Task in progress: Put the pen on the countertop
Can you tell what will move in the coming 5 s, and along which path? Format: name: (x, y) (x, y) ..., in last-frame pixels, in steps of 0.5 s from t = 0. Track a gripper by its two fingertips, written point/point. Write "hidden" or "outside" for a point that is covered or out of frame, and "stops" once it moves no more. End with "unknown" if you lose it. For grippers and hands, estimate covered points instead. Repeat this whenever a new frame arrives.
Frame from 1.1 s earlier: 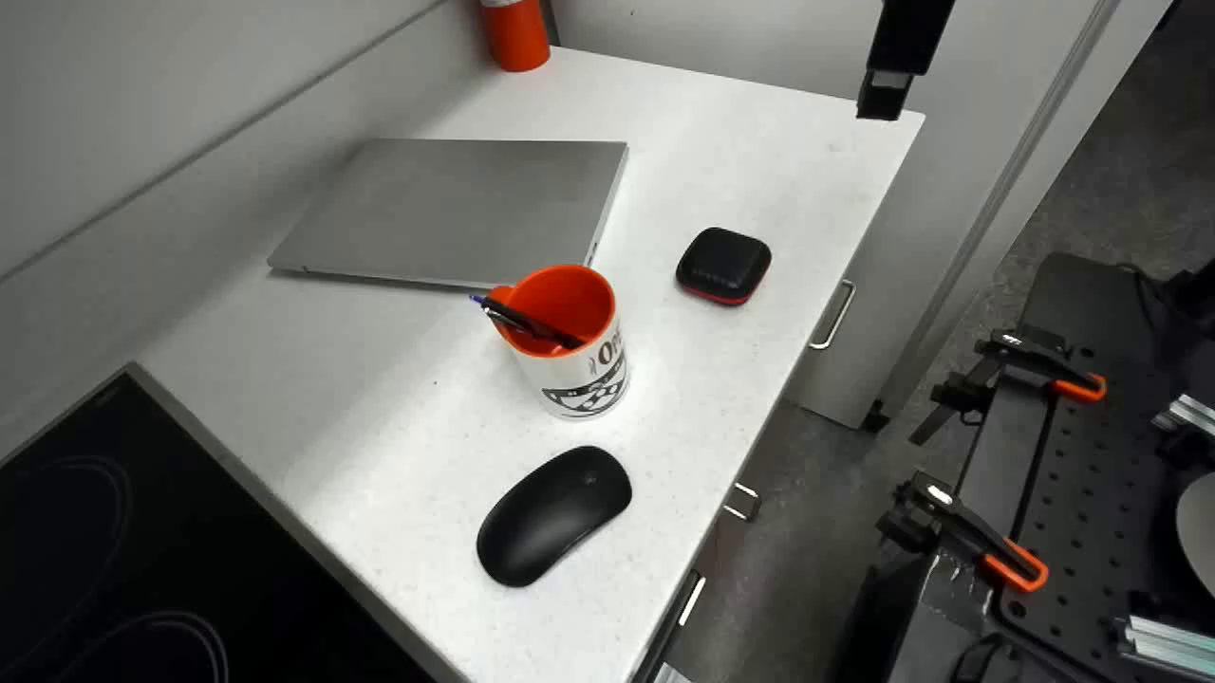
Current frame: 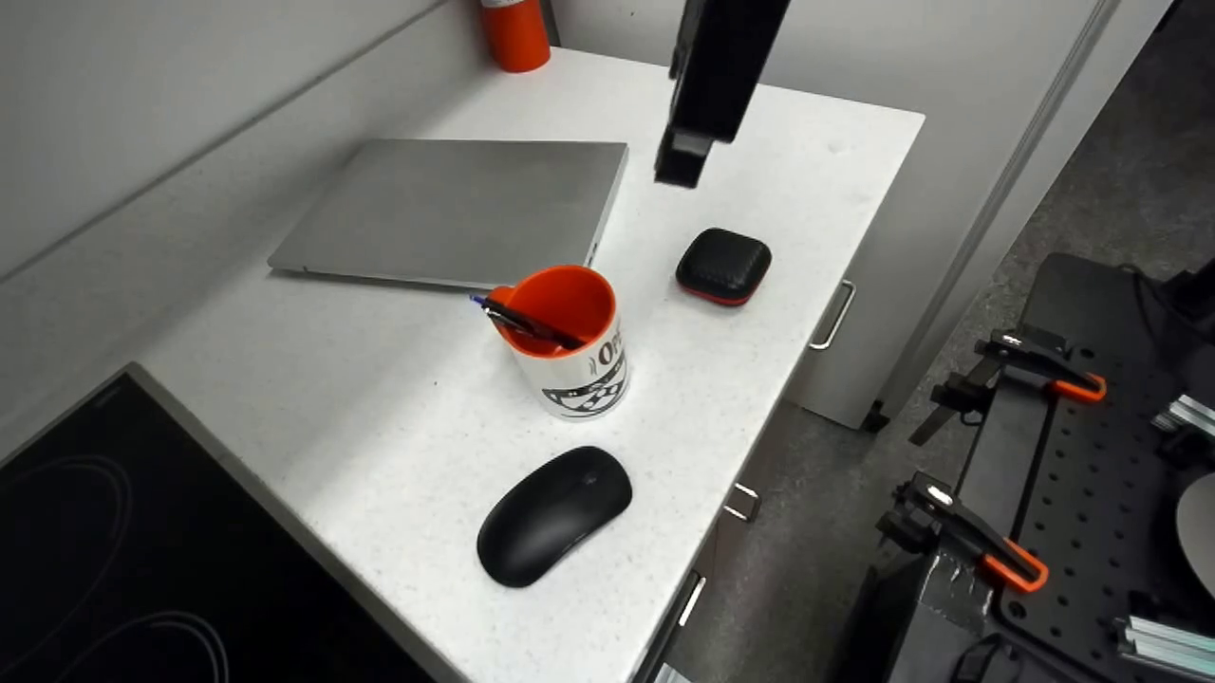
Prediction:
black pen: (537, 330) (537, 330) (537, 330) (537, 330) (537, 330) (537, 330) (542, 323) (528, 277) (592, 178) (685, 109) (718, 102)
gripper: (686, 79)/(676, 172) (616, 153)/(612, 252) (590, 167)/(589, 268) (501, 217)/(498, 319) (475, 256)/(468, 354) (472, 279)/(468, 331) (484, 299)/(483, 303) (463, 279)/(463, 280) (450, 113)/(450, 114) (630, 61)/(630, 61) (629, 67)/(629, 67)

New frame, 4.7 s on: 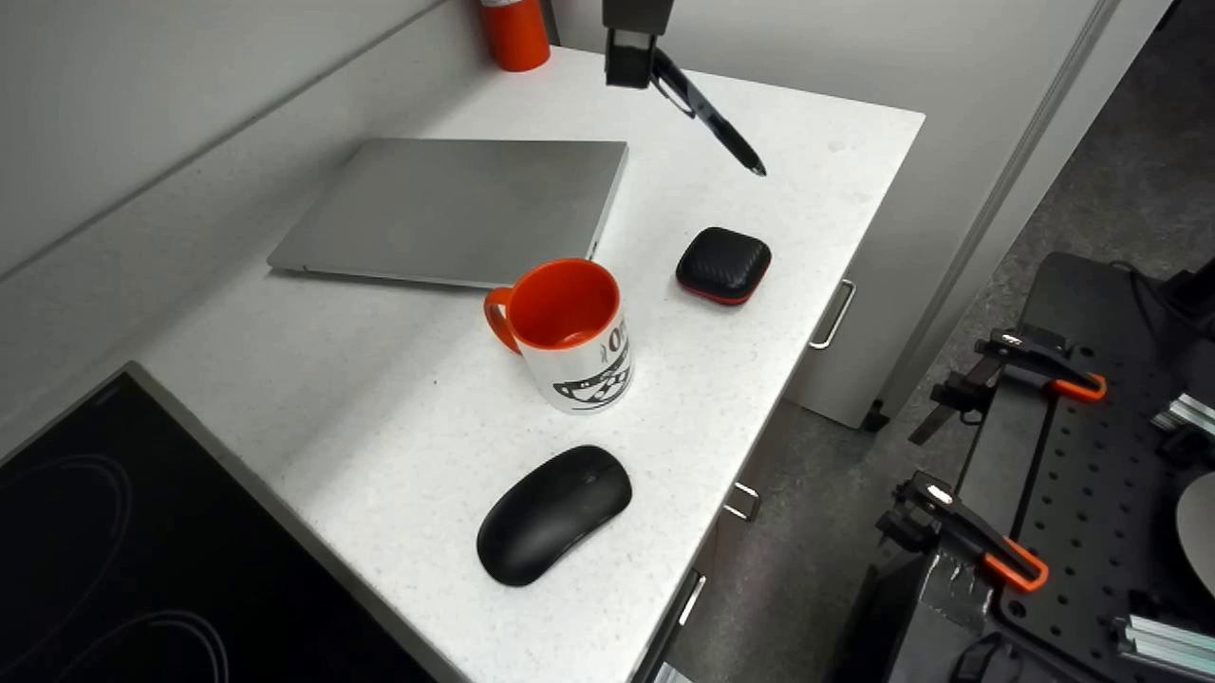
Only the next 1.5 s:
black pen: (704, 110) (729, 96) (739, 116) (748, 138)
gripper: (628, 66)/(628, 66) (660, 53)/(660, 53) (721, 53)/(721, 54) (705, 124)/(705, 124)

